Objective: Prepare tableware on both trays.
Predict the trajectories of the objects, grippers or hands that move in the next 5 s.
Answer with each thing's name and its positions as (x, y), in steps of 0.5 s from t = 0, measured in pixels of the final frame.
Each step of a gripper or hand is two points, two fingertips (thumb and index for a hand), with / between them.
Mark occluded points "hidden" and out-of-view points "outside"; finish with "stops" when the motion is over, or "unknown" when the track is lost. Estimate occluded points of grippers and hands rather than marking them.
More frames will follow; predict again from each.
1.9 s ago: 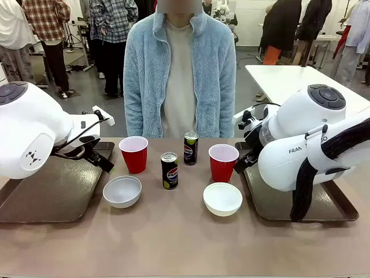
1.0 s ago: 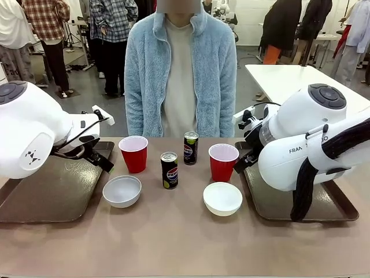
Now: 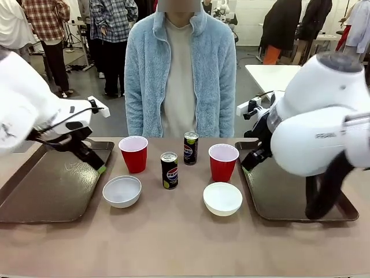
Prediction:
black Pepsi can: (191, 148) (191, 148) (191, 148) (191, 148) (191, 148) (191, 148) (191, 148) (191, 148) (184, 123) (211, 117) (246, 119)
hand on the right: outside outside outside outside outside outside (202, 122)/(207, 126) (186, 143)/(191, 146) (182, 119)/(177, 129) (208, 114)/(206, 122) (240, 117)/(244, 120)
robot's left gripper: (102, 172)/(84, 158) (65, 195)/(50, 177) (65, 196)/(50, 178) (52, 178)/(44, 175) (12, 173)/(7, 181) outside outside outside outside (26, 161)/(5, 160) (80, 186)/(55, 173)
robot's right gripper: (267, 155)/(247, 169) (294, 180)/(271, 198) (295, 180)/(272, 198) (311, 165)/(292, 167) (353, 165)/(346, 152) (366, 186)/(360, 170) outside/(369, 171) stops

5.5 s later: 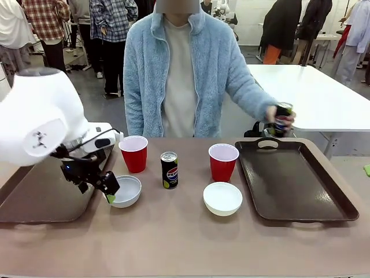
black Pepsi can: (282, 120) (293, 145) stops
red plastic cup: (134, 154) (134, 154) (134, 154) (134, 154) (134, 154) (134, 154) (134, 154) (134, 154) (135, 153) (161, 113) (173, 71)
pale grey bowl: (122, 192) (123, 189) (124, 188) (124, 187) (126, 183) (127, 179) (128, 178) (128, 178) (127, 176) (131, 175) (120, 175)
hand on the left: outside outside outside outside outside (139, 134)/(133, 139) (140, 130)/(135, 134) (148, 143)/(126, 147) (150, 147)/(124, 150) (165, 110)/(156, 124) (166, 74)/(181, 87)
hand on the right: (272, 120)/(283, 118) (284, 143)/(298, 140) (278, 127)/(287, 124) outside outside outside outside outside outside outside outside
robot's left gripper: (111, 202)/(86, 193) (116, 206)/(92, 198) (116, 205)/(92, 197) (128, 197)/(104, 190) (133, 185)/(109, 181) (133, 179)/(109, 176) (128, 170)/(102, 169) (121, 175)/(113, 175) (119, 175)/(116, 175) (118, 174)/(117, 174) (110, 178)/(108, 178)

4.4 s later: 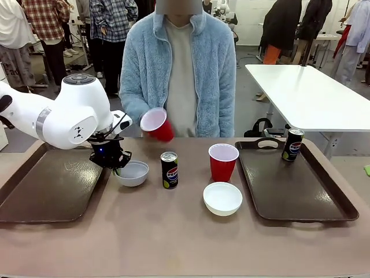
red plastic cup: (157, 125) (178, 65) (154, 94) (98, 134) (56, 155) stops
pale grey bowl: (131, 174) (128, 178) (89, 164) (60, 153) (29, 175) (32, 175) (47, 172) (54, 172) (55, 174) (61, 181) (60, 188)
hand on the left: (164, 120)/(148, 135) (169, 69)/(188, 82) (151, 93)/(152, 110) (114, 126)/(88, 139) (73, 152)/(51, 149) (75, 130)/(71, 124) outside outside outside outside outside
robot's left gripper: (118, 174)/(117, 174) (114, 178)/(112, 178) (75, 164)/(74, 164) (45, 154)/(43, 154) (17, 171)/(16, 171) (18, 171)/(17, 170) (38, 174)/(37, 173) (42, 171)/(41, 171) (42, 172)/(41, 172) (49, 181)/(48, 181) (52, 184)/(51, 184)

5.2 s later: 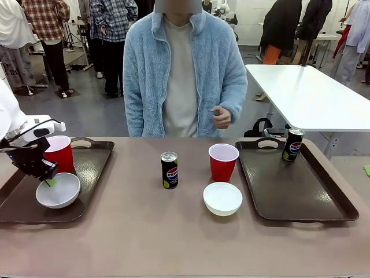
red plastic cup: (223, 163) (223, 163) (223, 163) (194, 89) (181, 60) (179, 63) (188, 91) (250, 142) (280, 163) (286, 167) (286, 167)
hand on the right: (212, 110)/(213, 117) (208, 149)/(242, 159) (208, 158)/(236, 166) (190, 89)/(191, 100) (181, 62)/(174, 73) (180, 64)/(176, 72) (188, 88)/(191, 94) (240, 140)/(263, 146) (261, 164)/(295, 165) (224, 134)/(233, 137) outside
robot's left gripper: (54, 185)/(45, 183) (52, 186)/(30, 178) (39, 173)/(11, 166) (36, 165)/(5, 159) (36, 166)/(6, 160) (30, 157)/(3, 158) outside outside outside outside outside
robot's right gripper: outside/(368, 173) outside/(368, 173) outside/(368, 173) outside/(368, 173) outside/(368, 173) outside/(365, 170) (337, 167)/(316, 157) (299, 169)/(274, 167) outside/(363, 203) outside/(366, 203) outside/(363, 202)

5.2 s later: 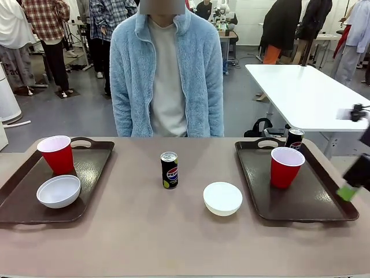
black Pepsi can: (169, 170) (169, 170) (169, 170) (169, 170) (169, 170) (169, 170) (170, 170) (170, 122) (153, 95) (125, 103) (88, 144)
white bowl: (223, 199) (223, 199) (223, 199) (223, 199) (221, 199) (219, 203) (218, 205) (257, 188) (305, 172) (340, 163) (333, 174)
hand on the left: outside outside outside outside (141, 135)/(136, 141) (159, 140)/(149, 153) (179, 159)/(167, 171) (175, 112)/(176, 129) (157, 81)/(158, 101) (133, 87)/(123, 103) (95, 135)/(78, 141)
robot's right gripper: outside/(345, 197) (296, 182)/(270, 189) (261, 187)/(236, 195) (251, 198)/(224, 204) (246, 201)/(227, 205) (239, 205)/(234, 206) (235, 205)/(233, 205) (265, 178)/(264, 178) (349, 165)/(348, 165) (361, 160)/(359, 160) (352, 173)/(351, 173)

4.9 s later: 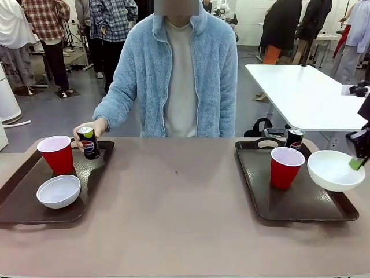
black Pepsi can: (88, 142) (88, 151) stops
white bowl: (336, 171) (323, 184) (324, 185) (324, 185) (321, 187) (317, 189) (314, 191) stops
hand on the left: (94, 132)/(79, 140) (99, 147)/(75, 147) outside outside outside outside outside outside outside outside outside
robot's right gripper: (356, 168)/(355, 168) (342, 181)/(341, 181) (343, 183)/(342, 183) (343, 183)/(342, 183) (341, 185)/(340, 185) (334, 190)/(332, 190) (334, 189)/(325, 189) (349, 181)/(326, 180) (369, 165)/(338, 165) outside/(341, 161) outside/(340, 162)

